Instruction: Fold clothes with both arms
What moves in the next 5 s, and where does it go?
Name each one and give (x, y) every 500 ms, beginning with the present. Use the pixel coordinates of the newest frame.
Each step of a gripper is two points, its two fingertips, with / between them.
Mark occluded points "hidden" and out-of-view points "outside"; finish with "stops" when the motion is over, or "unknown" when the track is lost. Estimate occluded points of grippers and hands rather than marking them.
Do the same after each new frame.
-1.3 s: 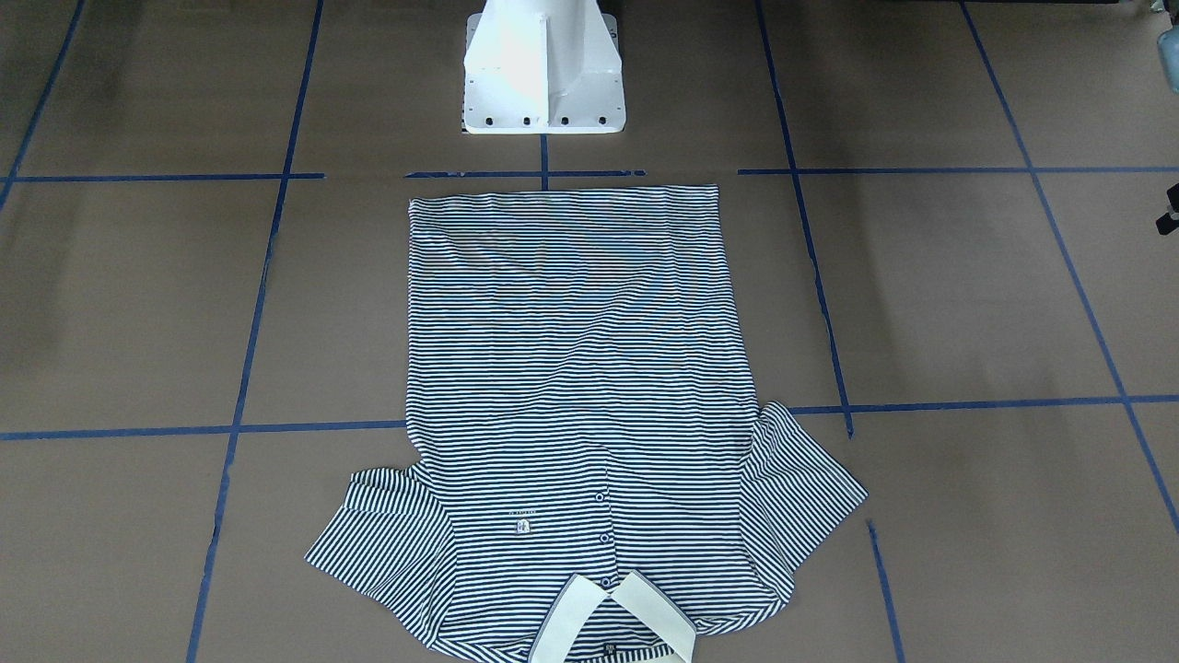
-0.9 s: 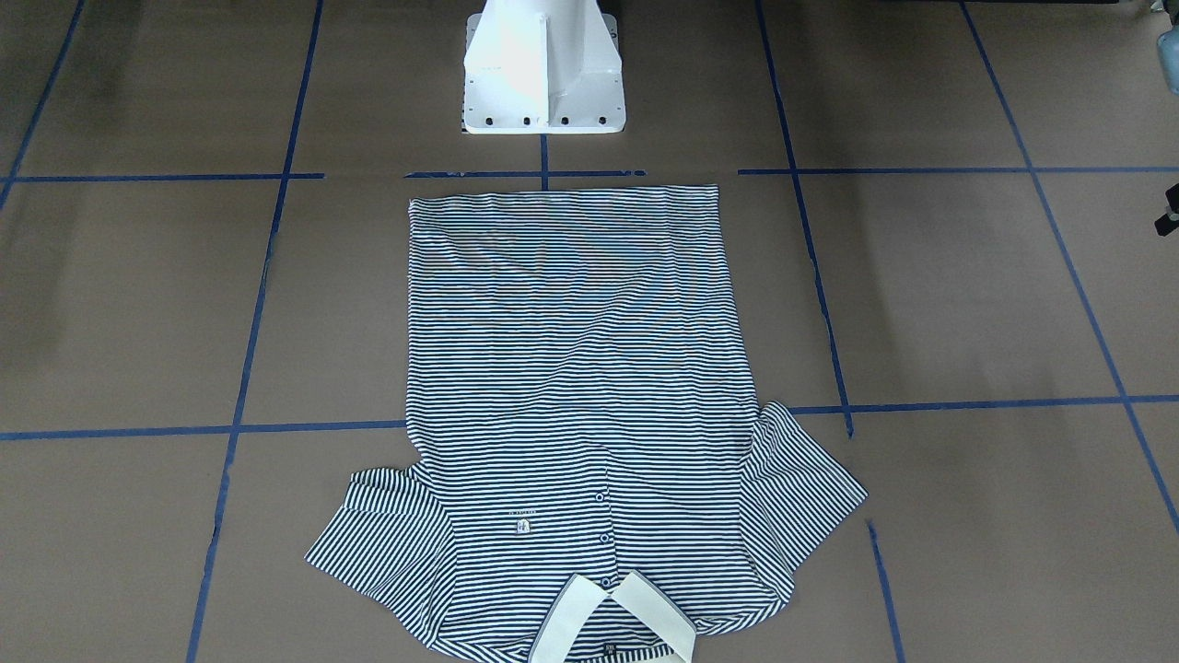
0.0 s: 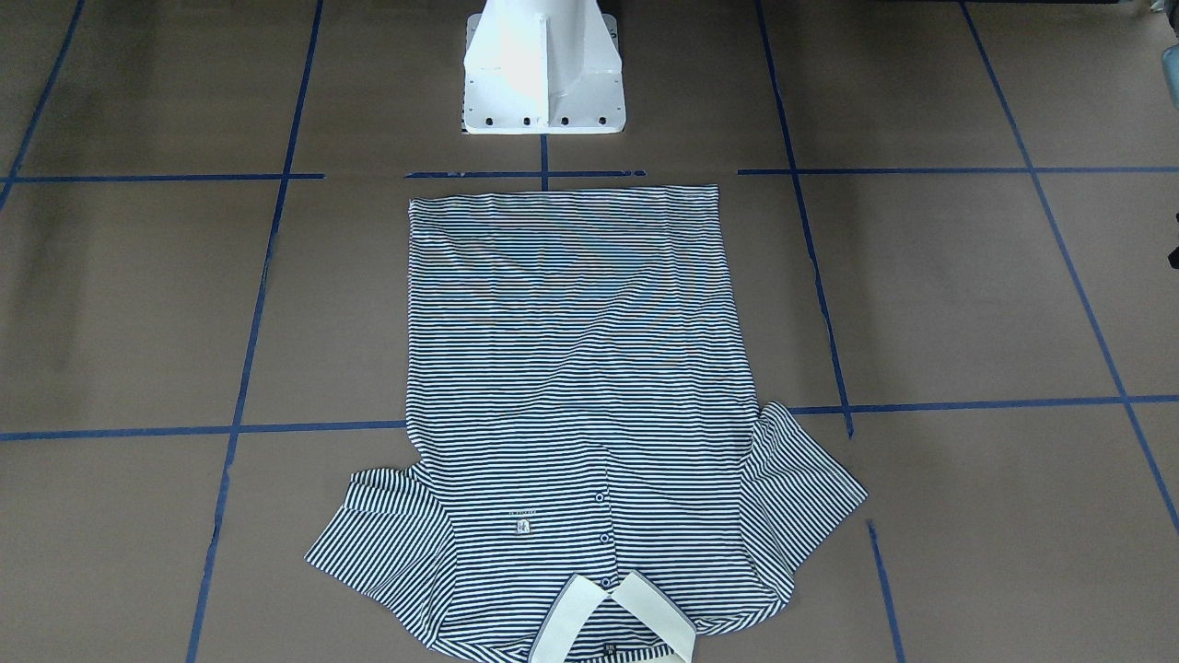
robot's left gripper: outside/(1173, 264) outside stops
robot's right gripper: outside outside (57, 462)/outside (251, 547)/(196, 553) (334, 552)/(293, 554) (347, 566)/(309, 568) (338, 568)/(299, 569) (334, 566)/(297, 567) (325, 565)/(314, 565) (333, 558)/(333, 558) (439, 522)/(438, 522)

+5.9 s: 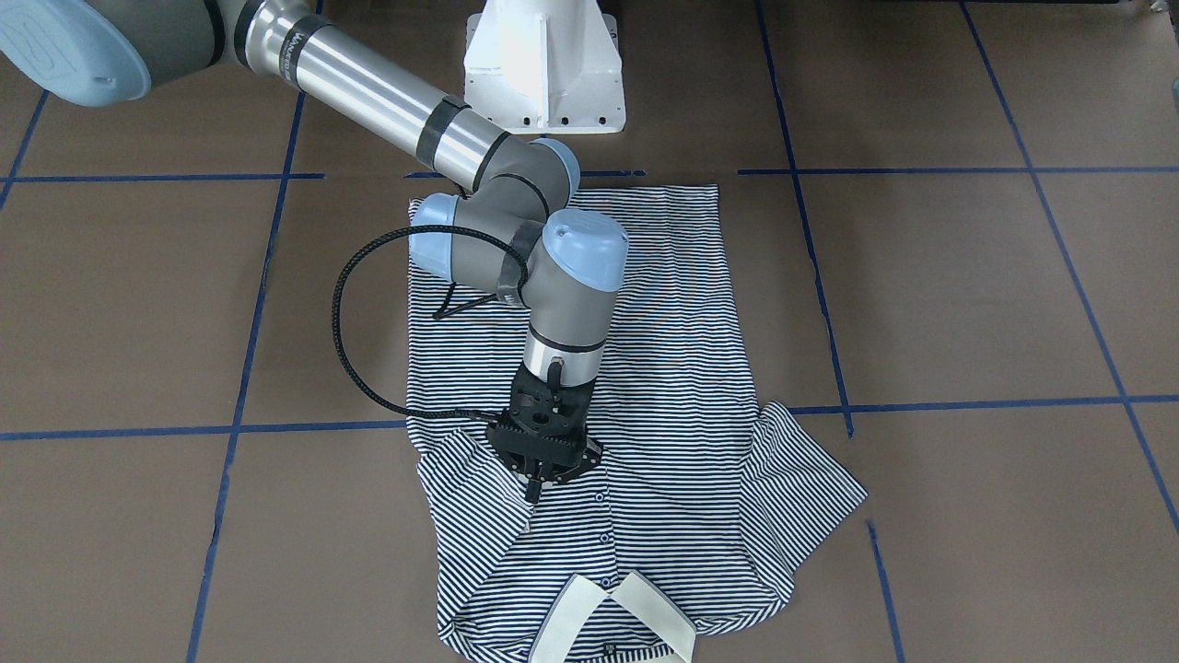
robot's left gripper: outside outside outside (1129, 409)/(1049, 375) (954, 467)/(900, 462) (875, 508)/(834, 510) stops
robot's right gripper: (534, 498)/(533, 498) (561, 498)/(540, 493) (575, 520)/(498, 509) (414, 565)/(317, 573) (198, 572)/(91, 599) (173, 569)/(68, 599) stops

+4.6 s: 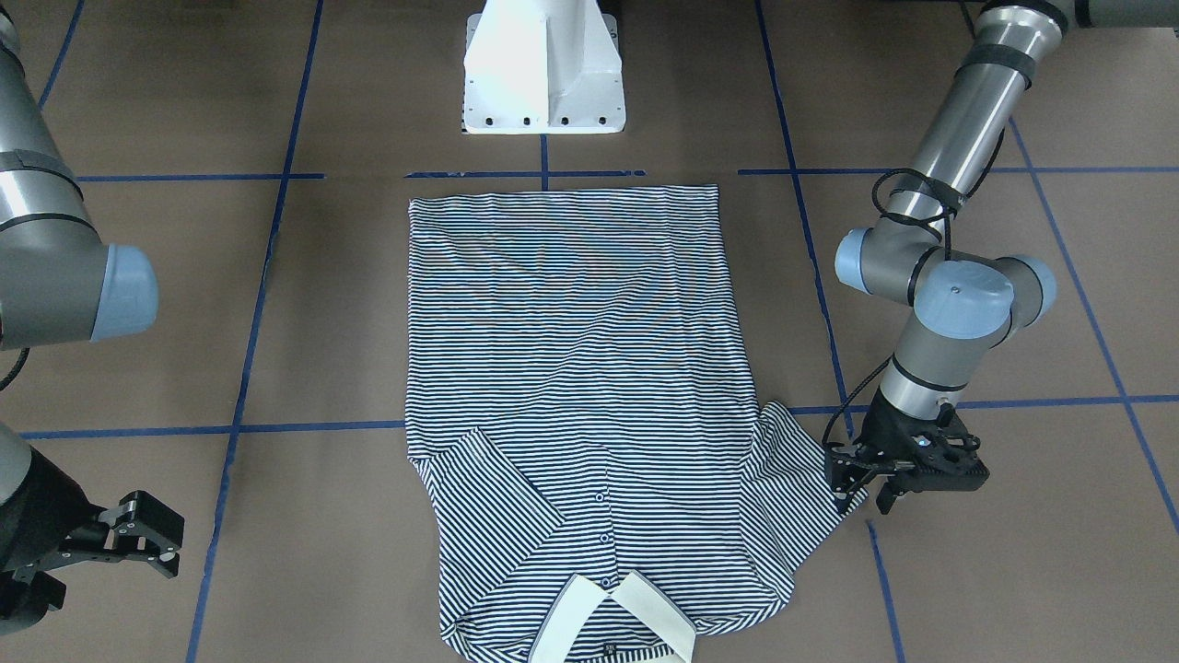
robot's left gripper: (878, 509)/(839, 508) (876, 505)/(839, 504) (868, 502)/(836, 501) (849, 501)/(848, 501) (825, 492)/(824, 492) (716, 478)/(715, 478) (679, 482)/(676, 483) (709, 452)/(658, 453) (738, 372)/(667, 362) (727, 268)/(664, 256) (715, 220)/(662, 216)
robot's right gripper: (171, 569)/(66, 599) (168, 567)/(64, 596) (165, 565)/(61, 594) (164, 565)/(61, 593) (165, 565)/(61, 593) (167, 565)/(64, 592) (169, 564)/(66, 591) (222, 531)/(125, 551) (339, 391)/(262, 401) (400, 232)/(334, 234) (435, 187)/(374, 188)

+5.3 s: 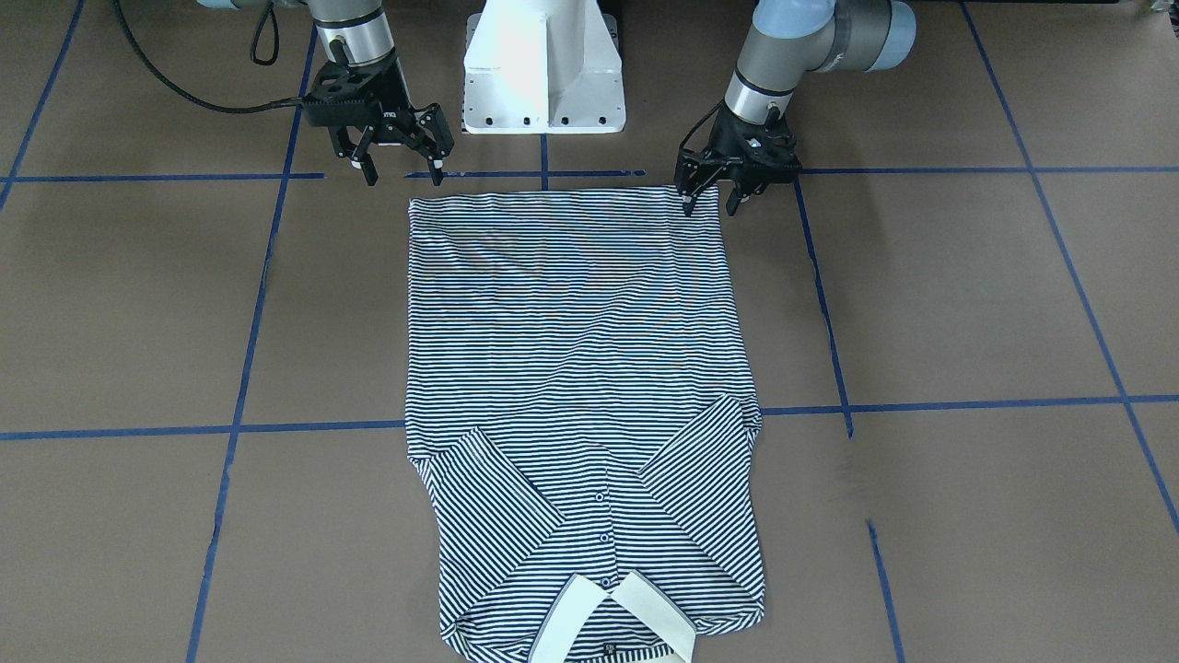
robot's left gripper: (726, 214)/(687, 214) (722, 200)/(685, 200) (721, 198)/(689, 199) (718, 197)/(691, 198) (713, 198)/(695, 199) (710, 198)/(698, 199) (701, 196)/(700, 196) (695, 193)/(695, 193) stops
robot's right gripper: (437, 184)/(377, 185) (436, 185)/(376, 185) (435, 186)/(375, 186) (435, 186)/(375, 186) (435, 186)/(375, 186) (434, 187)/(374, 187) (433, 202)/(378, 200) (433, 211)/(394, 208) (435, 213)/(398, 210) stops

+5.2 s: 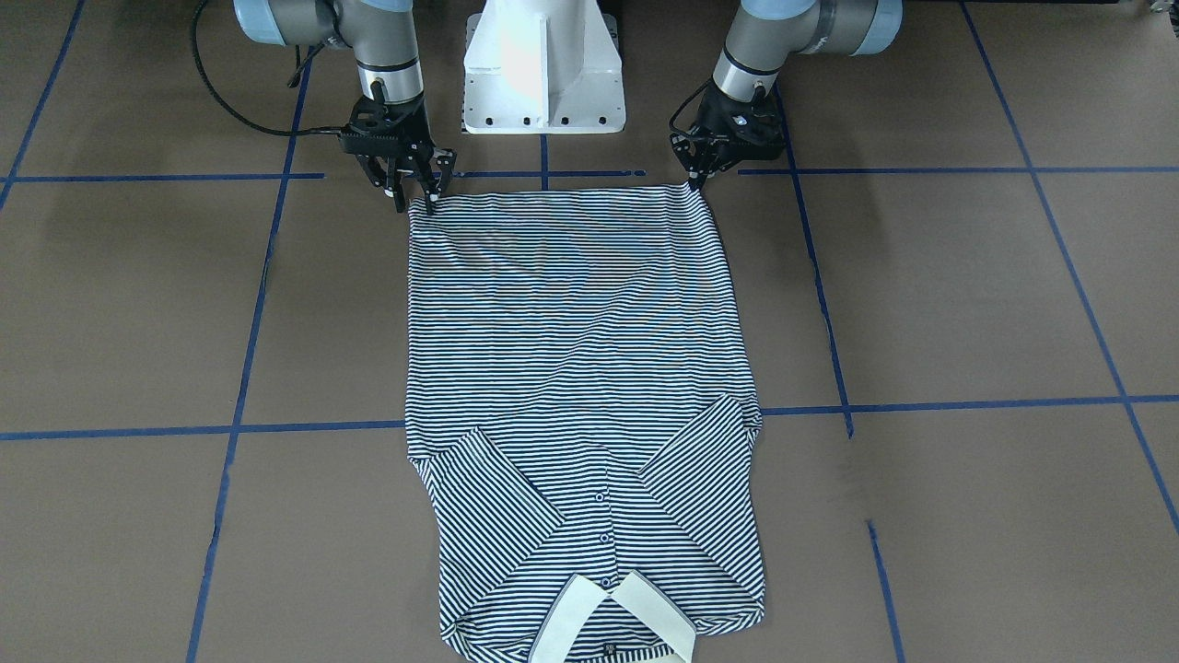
striped polo shirt with white collar: (584, 429) (584, 429) (569, 379) (551, 320) (533, 261) (549, 335) (558, 372) stops
robot's left gripper: (693, 190)/(693, 190) (693, 190)/(692, 190) (685, 140)/(685, 140) (674, 34)/(673, 34) (687, 72)/(686, 72) (713, 165)/(712, 166) (730, 281)/(729, 281) (751, 369)/(750, 369) (757, 384)/(756, 384) (769, 378)/(742, 380) (781, 326)/(713, 322)
robot's right gripper: (431, 215)/(405, 212) (418, 215)/(417, 214) (391, 186)/(389, 186) (327, 71)/(325, 71) (359, 107)/(358, 107) (354, 222)/(353, 222) (393, 380)/(392, 380) (406, 465)/(405, 465) (396, 475)/(395, 475) (411, 477)/(377, 472) (388, 476)/(311, 479)

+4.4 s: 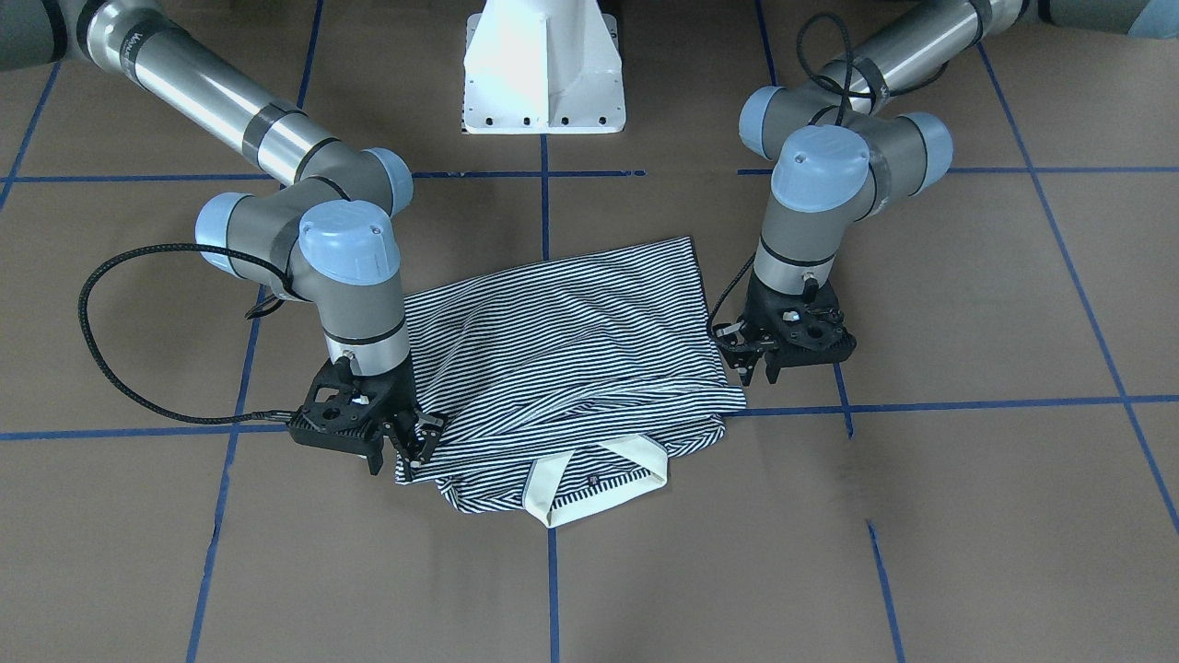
striped polo shirt with white collar: (562, 376) (560, 376) (559, 376) (558, 376) (558, 376) (558, 376) (573, 383) (601, 396) (640, 426) (681, 461) (700, 477)
robot's left gripper: (766, 380)/(746, 382) (781, 335)/(715, 331) (737, 258)/(678, 255) (701, 241)/(672, 242) (699, 249)/(673, 251) (688, 250)/(677, 250) (690, 253)/(689, 253) (770, 325)/(769, 325) (862, 474)/(862, 474) (901, 576)/(887, 577) (986, 568)/(915, 558)
robot's right gripper: (410, 477)/(380, 471) (394, 477)/(320, 478) (367, 471)/(291, 481) (366, 470)/(290, 480) (365, 470)/(289, 480) (365, 470)/(289, 480) (365, 470)/(289, 479) (365, 470)/(289, 479) (362, 471)/(287, 480) (364, 472)/(289, 478) (437, 481)/(368, 478)

